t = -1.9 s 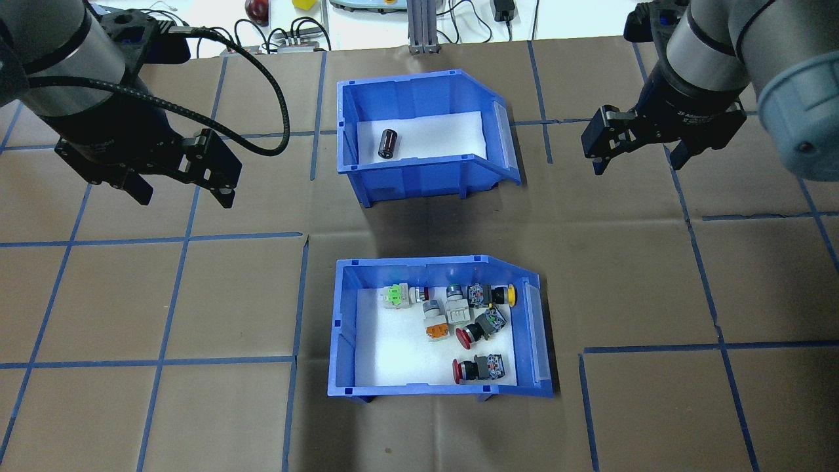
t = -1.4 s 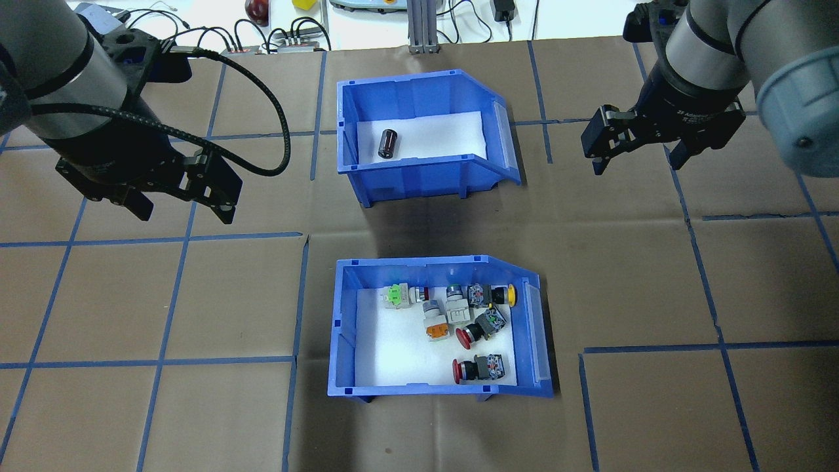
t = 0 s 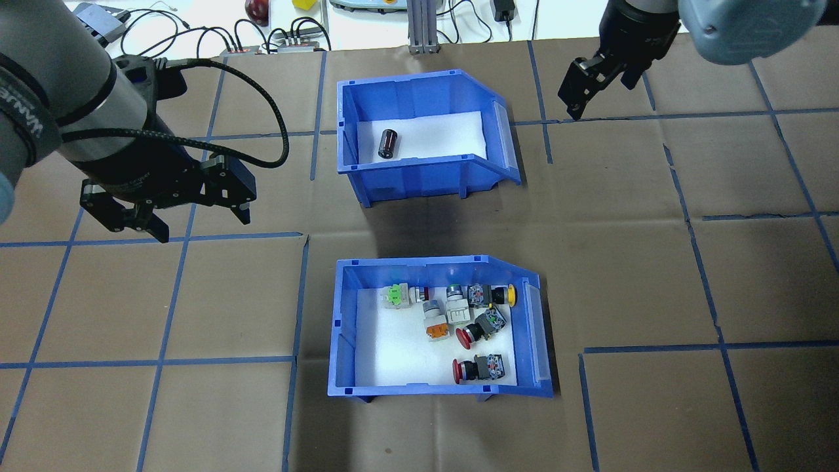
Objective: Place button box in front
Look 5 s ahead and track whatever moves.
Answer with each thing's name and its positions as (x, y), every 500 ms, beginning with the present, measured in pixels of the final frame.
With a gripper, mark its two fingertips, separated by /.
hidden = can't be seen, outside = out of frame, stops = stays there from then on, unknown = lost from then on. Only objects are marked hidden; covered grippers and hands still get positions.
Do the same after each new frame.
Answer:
blue bin with push buttons: (439, 328) (439, 328) (439, 328) (439, 328) (439, 328) (439, 328) (439, 327) (439, 325) (408, 286) (358, 215) (365, 154)
blue bin with black capacitors: (426, 138) (426, 138) (426, 138) (426, 138) (426, 138) (426, 138) (429, 136) (432, 134) (473, 96) (562, 85) (631, 102)
robot's left gripper: (171, 238)/(245, 221) (211, 322)/(269, 273) (279, 382)/(312, 319) (341, 414)/(355, 348) (387, 416)/(392, 351) (406, 422)/(406, 358) (420, 403)/(420, 399) (425, 391)/(425, 391) (394, 355)/(394, 355) (328, 270)/(328, 270) (322, 183)/(322, 183)
robot's right gripper: (570, 115)/(620, 86) (472, 100)/(503, 62) (403, 122)/(417, 80) (387, 162)/(389, 121) (399, 182)/(398, 143) (403, 188)/(405, 160) (406, 178)/(407, 169) (409, 165)/(409, 159) (444, 134)/(445, 128) (542, 118)/(543, 112) (613, 135)/(611, 129)

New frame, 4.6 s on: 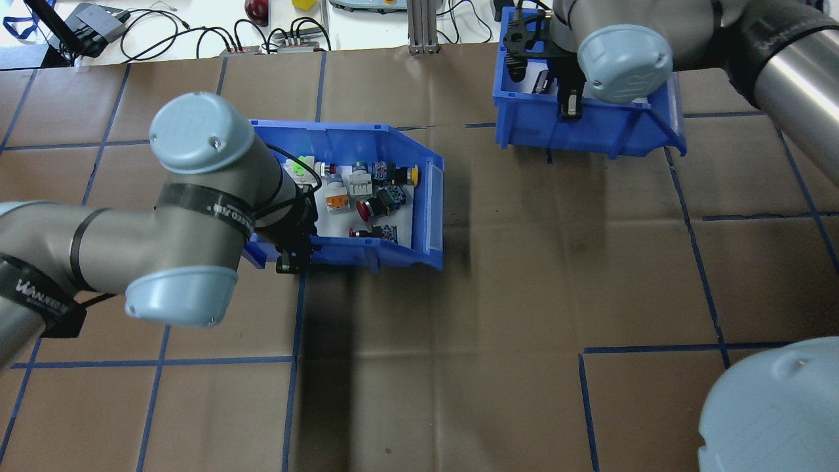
blue bin with push buttons: (343, 194) (370, 145) (403, 113) (428, 117) (431, 128) (428, 137) stops
blue bin with black capacitors: (587, 83) (641, 107) (682, 132) (686, 151) (684, 161) (684, 164) (682, 180) (666, 218) (594, 243) (521, 266) (481, 286)
robot's left gripper: (319, 253)/(319, 253) (328, 172)/(328, 172) (383, 151)/(383, 151) (415, 157)/(415, 157) (417, 173)/(418, 153) (415, 186)/(416, 144) (350, 175)/(370, 129) (237, 152)/(295, 119) (166, 135)/(233, 137) (156, 138)/(225, 142) (150, 139)/(221, 137)
robot's right gripper: (560, 120)/(560, 114) (625, 140)/(624, 135) (680, 177)/(678, 170) (689, 195)/(687, 189) (685, 206)/(683, 200) (687, 212)/(684, 206) (682, 240)/(680, 233) (658, 275)/(656, 267) (586, 300)/(584, 291) (493, 329)/(492, 320) (452, 360)/(451, 347)

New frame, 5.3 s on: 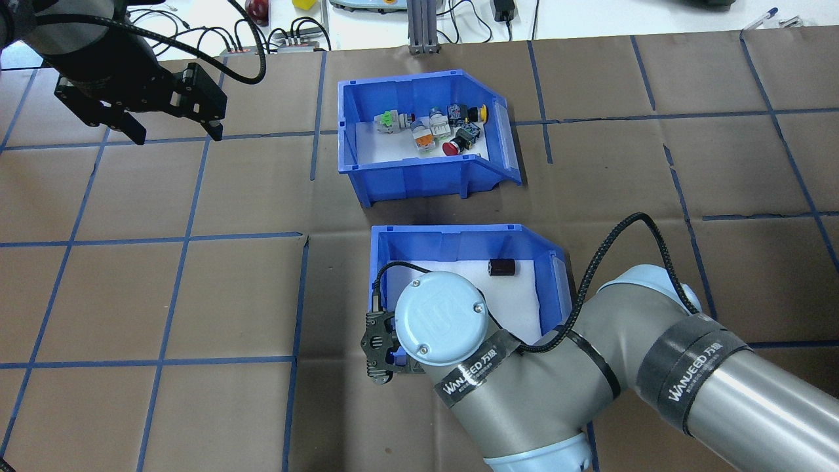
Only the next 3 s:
robot's right gripper: (451, 384)/(446, 323) (457, 380)/(453, 318) (491, 348)/(494, 281) (573, 255)/(603, 197) (596, 202)/(660, 177) (591, 180)/(664, 184) (584, 178)/(656, 187)

